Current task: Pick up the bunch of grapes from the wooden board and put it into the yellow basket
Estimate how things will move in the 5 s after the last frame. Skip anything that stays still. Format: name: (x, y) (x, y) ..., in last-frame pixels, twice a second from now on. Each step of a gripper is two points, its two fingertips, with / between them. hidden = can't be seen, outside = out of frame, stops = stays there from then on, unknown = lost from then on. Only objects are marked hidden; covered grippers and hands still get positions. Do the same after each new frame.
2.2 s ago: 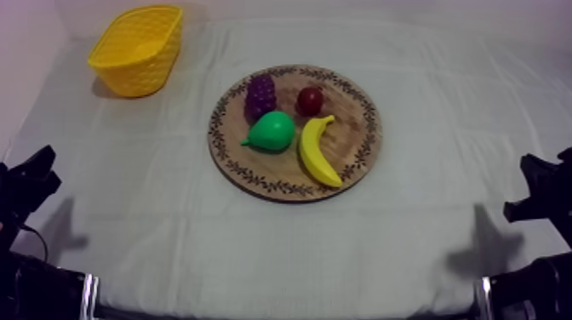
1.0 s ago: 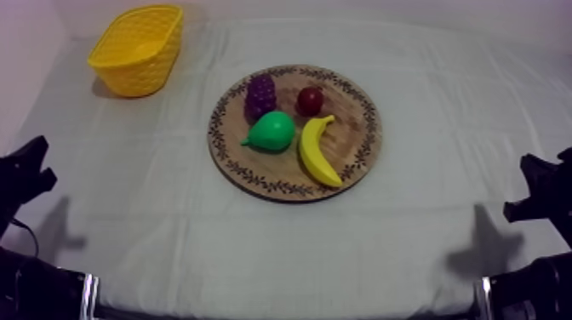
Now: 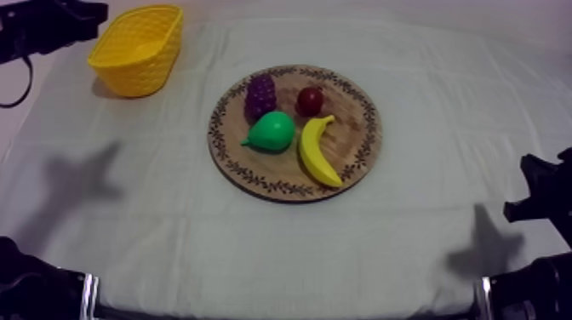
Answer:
robot's left gripper: (102, 25)/(102, 25) (141, 2)/(141, 2) (171, 6)/(171, 6) outside (251, 25)/(251, 25) (237, 37)/(274, 37) (221, 50)/(280, 50) (231, 81)/(286, 85) (238, 91)/(291, 95) (238, 99)/(285, 102) (240, 104)/(271, 105)

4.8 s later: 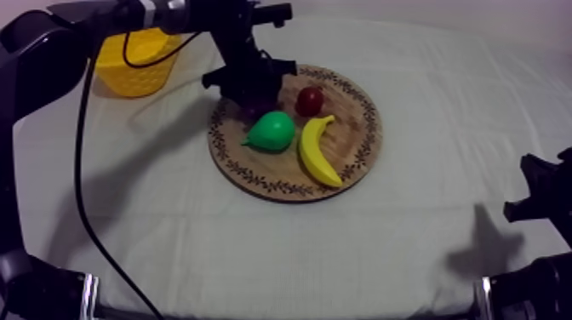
purple bunch of grapes: (259, 98) (240, 85) (221, 72) (177, 60) (113, 64) (101, 37) (123, 21) (136, 32) (141, 45) (145, 55) (145, 55)
robot's left gripper: (240, 103)/(274, 104) (244, 102)/(274, 104) (227, 85)/(260, 87) (158, 59)/(193, 54) (93, 72)/(124, 65) (89, 42)/(118, 37) (119, 24)/(145, 20) (127, 39)/(152, 36) (123, 43)/(157, 38) (121, 42)/(155, 37) (127, 42)/(134, 42)

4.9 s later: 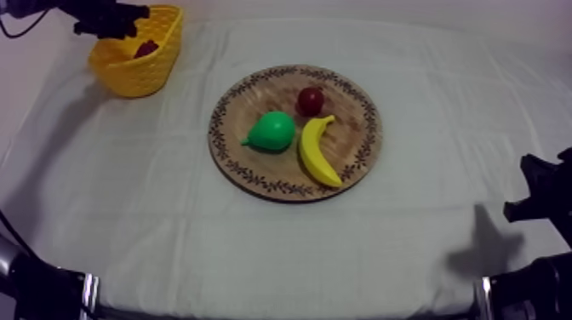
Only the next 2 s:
robot's left gripper: (126, 41)/(138, 40) (111, 62)/(112, 62) (76, 136)/(76, 136) (59, 175)/(59, 175) (56, 166)/(56, 166)

